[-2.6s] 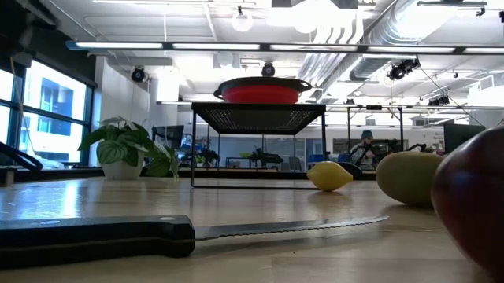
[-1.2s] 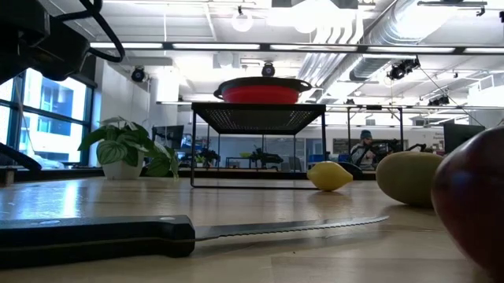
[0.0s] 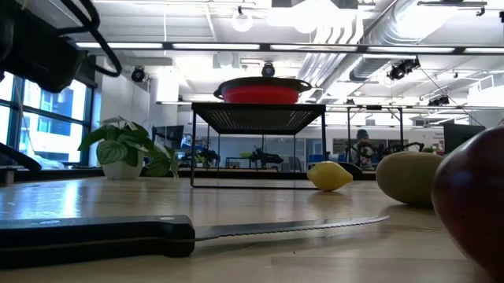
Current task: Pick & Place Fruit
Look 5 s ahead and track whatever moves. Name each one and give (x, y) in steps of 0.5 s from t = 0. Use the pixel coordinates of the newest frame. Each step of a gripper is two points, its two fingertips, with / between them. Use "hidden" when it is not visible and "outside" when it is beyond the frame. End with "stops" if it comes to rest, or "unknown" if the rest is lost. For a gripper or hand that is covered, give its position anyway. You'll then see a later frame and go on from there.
small round red fruit: hidden hidden hidden hidden hidden (34, 142) (123, 102) (225, 68) (283, 45) (285, 39) (269, 57)
robot's left gripper: outside outside outside outside outside (12, 171)/(27, 155) (118, 128)/(139, 103) (227, 87)/(250, 64) (276, 64)/(294, 45) (281, 56)/(296, 42) (266, 67)/(279, 58)

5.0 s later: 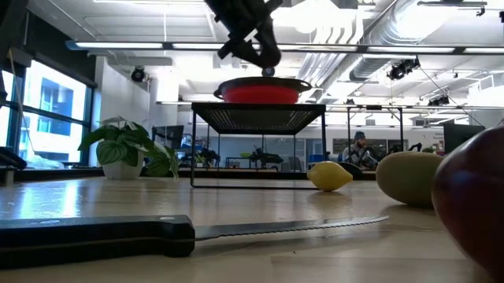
small round red fruit: (269, 57) (254, 77) hidden hidden hidden hidden hidden hidden hidden hidden hidden
robot's left gripper: (266, 67)/(279, 58) (248, 84)/(260, 77) (254, 98)/(265, 91) (259, 101)/(271, 95) (261, 105)/(273, 100) (265, 102)/(277, 97) (263, 103)/(279, 96) (272, 82)/(284, 76) (279, 39)/(285, 32) (258, 32)/(262, 20) (255, 1)/outside

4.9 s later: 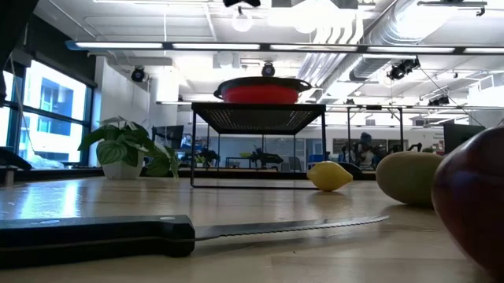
robot's left gripper: (254, 8)/outside outside outside outside outside outside outside (123, 90)/(114, 57) (107, 154)/(93, 140) (75, 213)/(42, 215) (70, 249)/(36, 266)

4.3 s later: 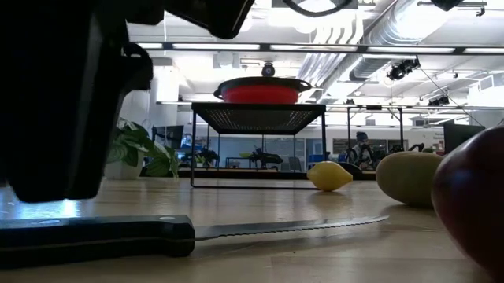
black-handled serrated knife: (175, 235) (177, 235) (180, 234) (181, 234) (177, 233) (169, 163) (161, 54) (189, 18) (222, 41) (243, 65) (249, 80)
robot's left gripper: (86, 186)/(60, 183) (70, 246)/(35, 262) (75, 250)/(56, 263) (75, 252)/(62, 261) (74, 252)/(61, 260) (77, 170)/(68, 168) (95, 63)/(88, 49) (132, 18)/(130, 6) (196, 48)/(197, 43) (212, 74)/(212, 72) (227, 84)/(226, 83)

